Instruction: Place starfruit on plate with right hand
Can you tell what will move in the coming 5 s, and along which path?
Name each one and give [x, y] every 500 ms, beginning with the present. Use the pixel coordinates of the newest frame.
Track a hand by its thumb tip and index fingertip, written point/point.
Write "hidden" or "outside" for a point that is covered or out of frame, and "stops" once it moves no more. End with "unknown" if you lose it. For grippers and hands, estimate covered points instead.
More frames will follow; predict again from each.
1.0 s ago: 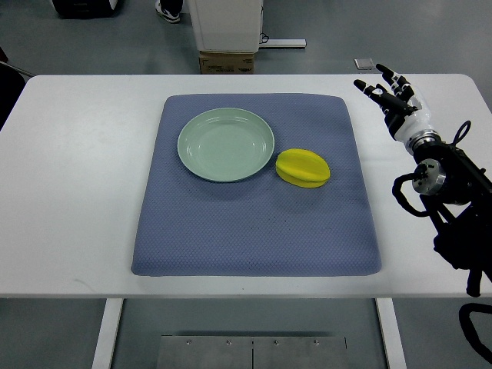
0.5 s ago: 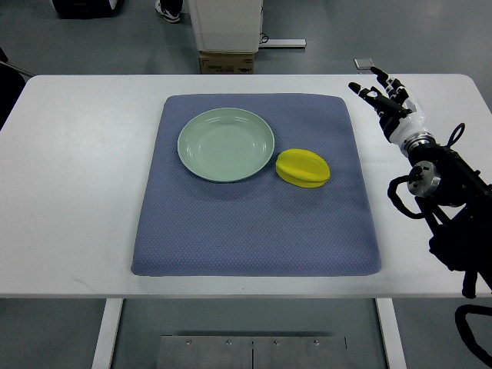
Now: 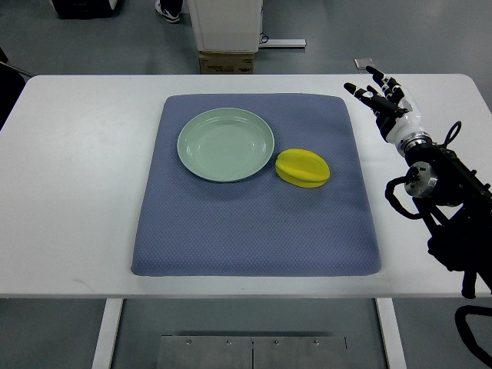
black and white robot hand: [345, 85]/[367, 68] [340, 87]/[360, 68] [334, 87]/[354, 66] [328, 87]/[348, 65] [319, 88]/[338, 63] [312, 99]/[327, 69] [310, 125]/[316, 87] [307, 156]/[304, 112] [305, 182]/[296, 138] [297, 185]/[288, 142] [301, 185]/[293, 149]

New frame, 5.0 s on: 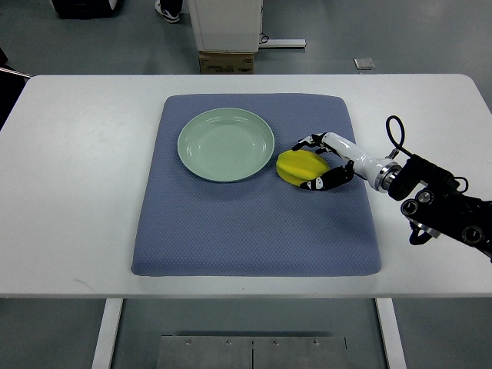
yellow starfruit: [303, 168] [306, 164] [303, 133] [259, 108] [225, 112] [237, 135] [243, 150] stops
black and white robot hand: [301, 185]/[293, 149] [302, 175]/[298, 146] [299, 144]/[296, 114] [254, 121]/[253, 88] [221, 123]/[217, 92] [234, 147]/[228, 117] [238, 160]/[232, 130] [235, 159]/[228, 121] [241, 140]/[240, 98] [280, 107]/[291, 73] [328, 92]/[349, 70]

